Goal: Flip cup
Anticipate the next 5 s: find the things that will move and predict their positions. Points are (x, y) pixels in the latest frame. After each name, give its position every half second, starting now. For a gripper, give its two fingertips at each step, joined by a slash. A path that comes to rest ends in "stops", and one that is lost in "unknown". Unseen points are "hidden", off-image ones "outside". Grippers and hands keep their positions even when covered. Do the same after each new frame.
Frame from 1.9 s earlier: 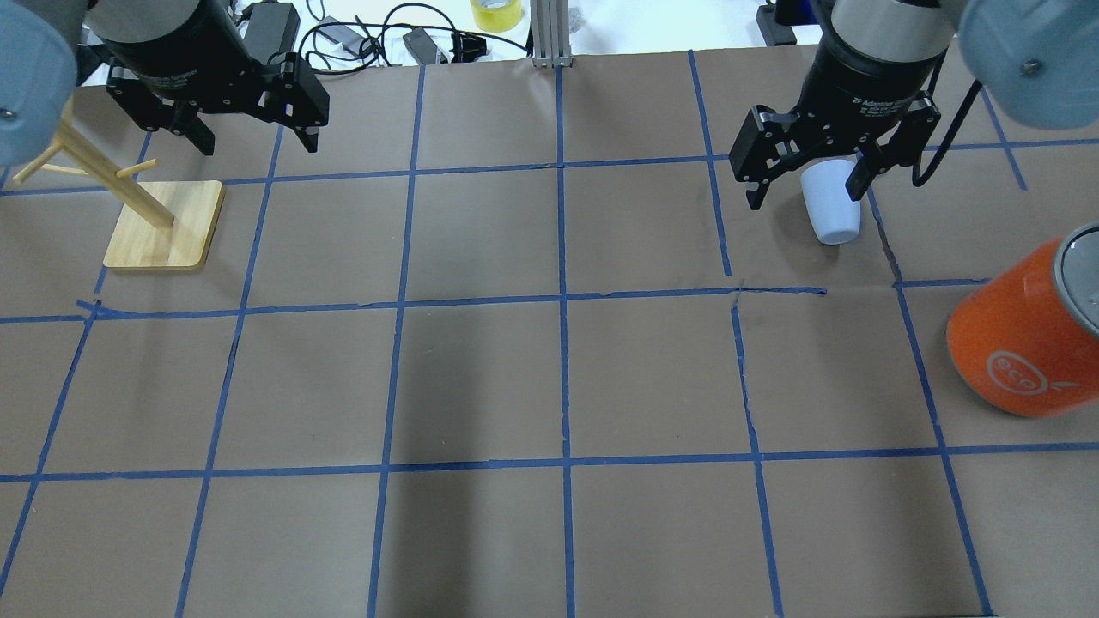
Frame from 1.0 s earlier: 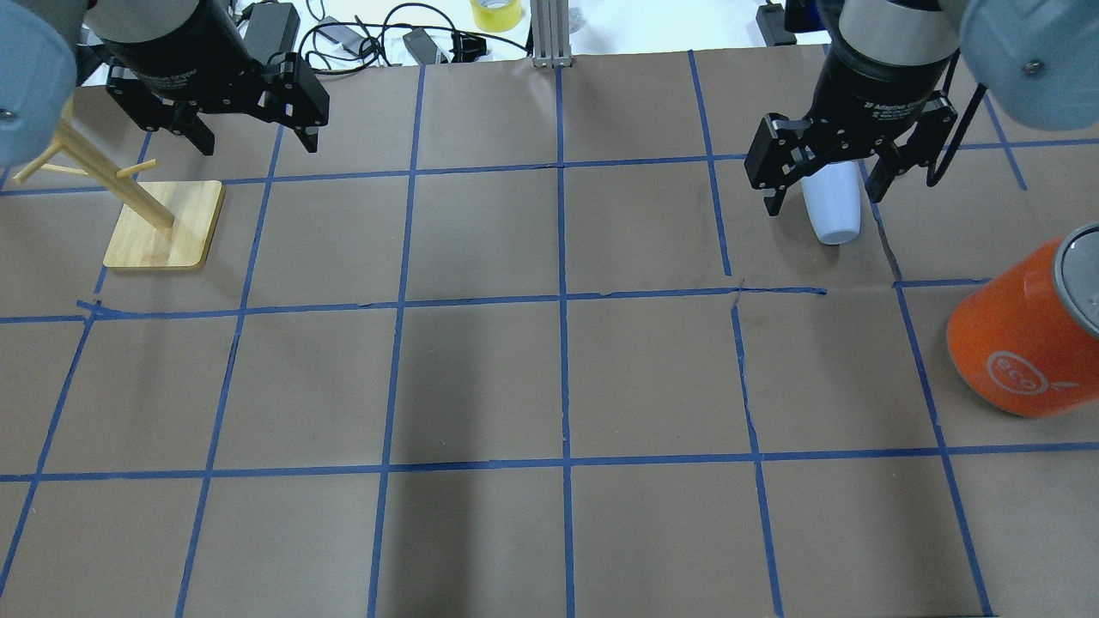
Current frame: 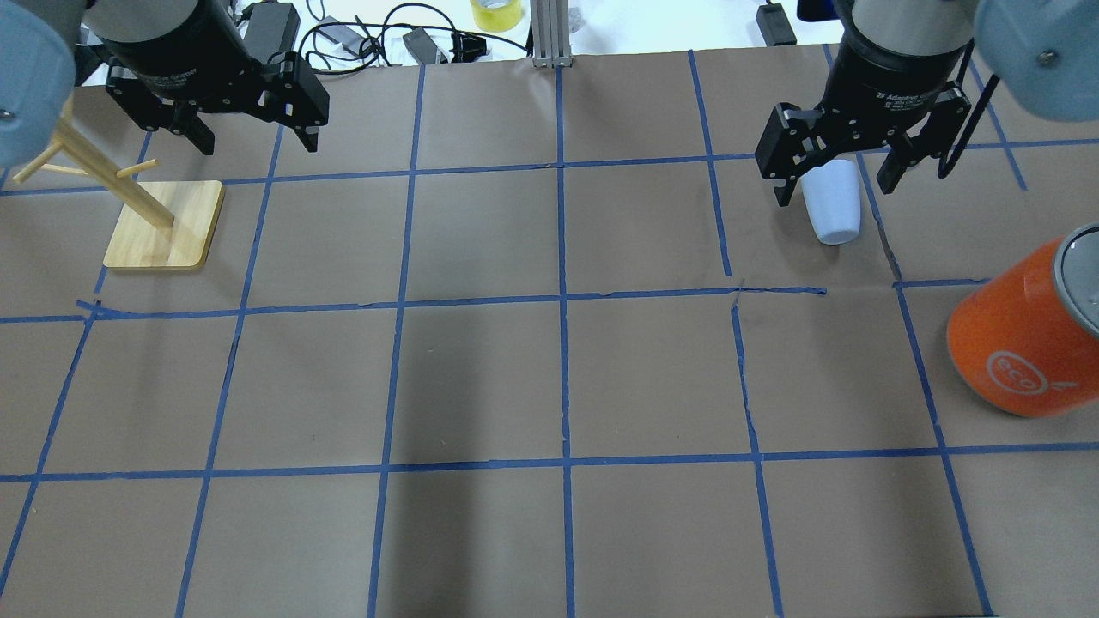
pale blue cup: (831, 203) (831, 203) (831, 203) (831, 203) (831, 203) (831, 202) (831, 199) (805, 168) (687, 154) (595, 178) (524, 200)
robot's right gripper: (785, 198)/(879, 187) (834, 182)/(928, 178) (831, 161)/(909, 159) (806, 189)/(872, 188) (808, 202)/(870, 204) (801, 203)/(860, 206) (805, 197)/(855, 198) (780, 160)/(827, 151) (661, 167)/(698, 138) (574, 201)/(592, 159) (516, 226)/(520, 179)

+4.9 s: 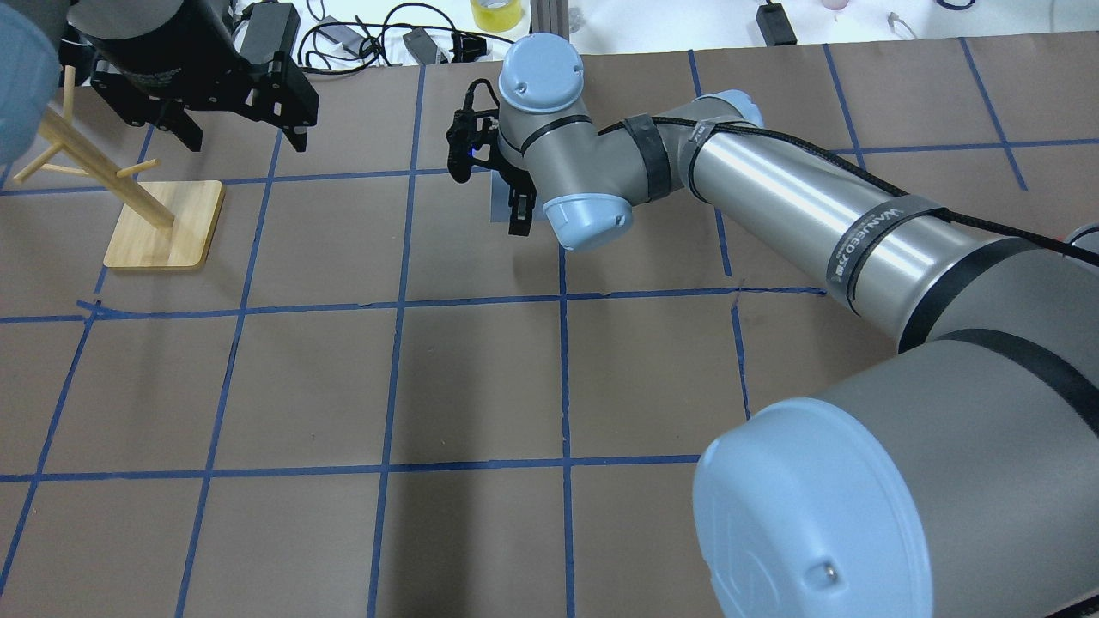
pale blue cup: (527, 196) (504, 225) (500, 242) (497, 251) stops
robot's left gripper: (203, 144)/(299, 143) (204, 147)/(300, 145) (205, 147)/(301, 145) (205, 147)/(301, 145) (206, 148)/(301, 147) (210, 158)/(303, 154) (252, 194)/(323, 181) (347, 218)/(396, 200) (406, 228)/(442, 203) (435, 235)/(465, 208) (452, 247)/(480, 220)
robot's right gripper: (520, 222)/(525, 176) (496, 250)/(497, 204) (497, 271)/(497, 226) (493, 271)/(493, 216) (497, 233)/(515, 174) (614, 188)/(677, 157) (780, 183)/(862, 172) (806, 188)/(900, 188) (783, 200)/(876, 198) stops

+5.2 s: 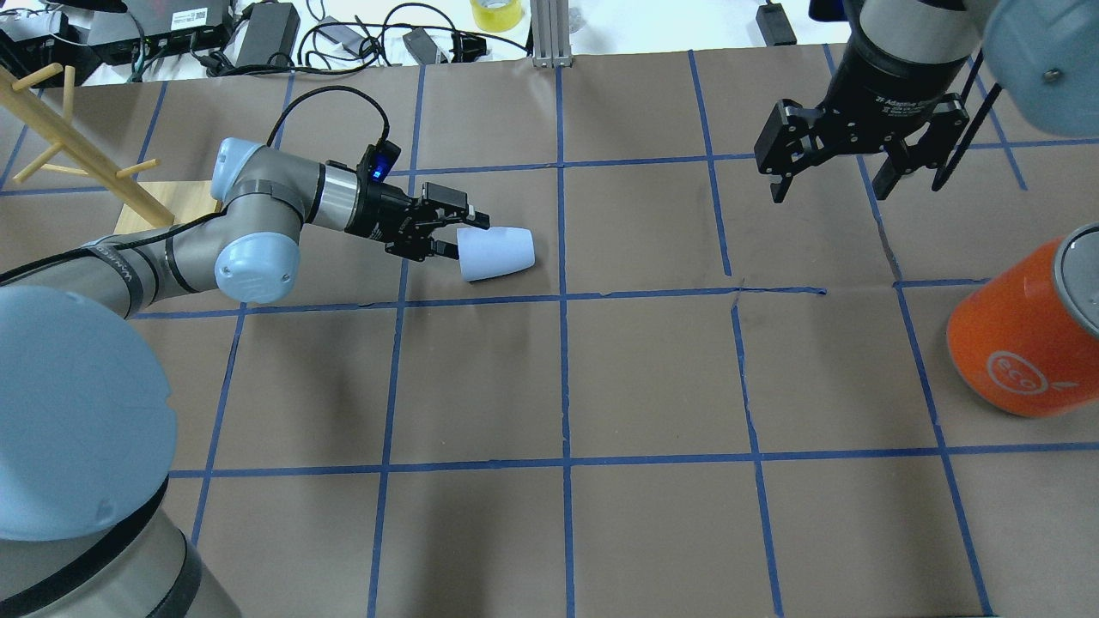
pale blue cup: (495, 252) (495, 252) (494, 251) (482, 245) (442, 228) (376, 214) (314, 205) stops
robot's left gripper: (460, 251)/(488, 222) (472, 248)/(495, 222) (483, 239)/(493, 228) (485, 226)/(488, 223) (459, 204)/(461, 202) (385, 201)/(388, 200) (332, 196)/(335, 196) (333, 201)/(336, 201) (322, 200)/(347, 202) (296, 172)/(360, 181) (243, 154)/(321, 165)

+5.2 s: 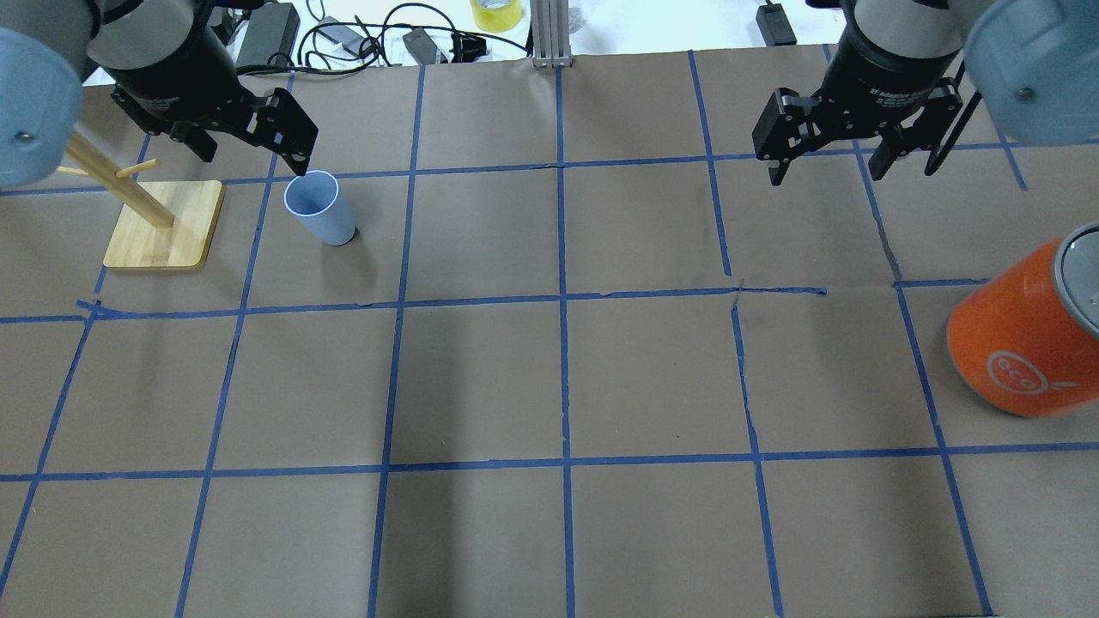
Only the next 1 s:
robot's left gripper: (217, 156)/(302, 167) (196, 164)/(289, 167) (194, 171)/(290, 172)

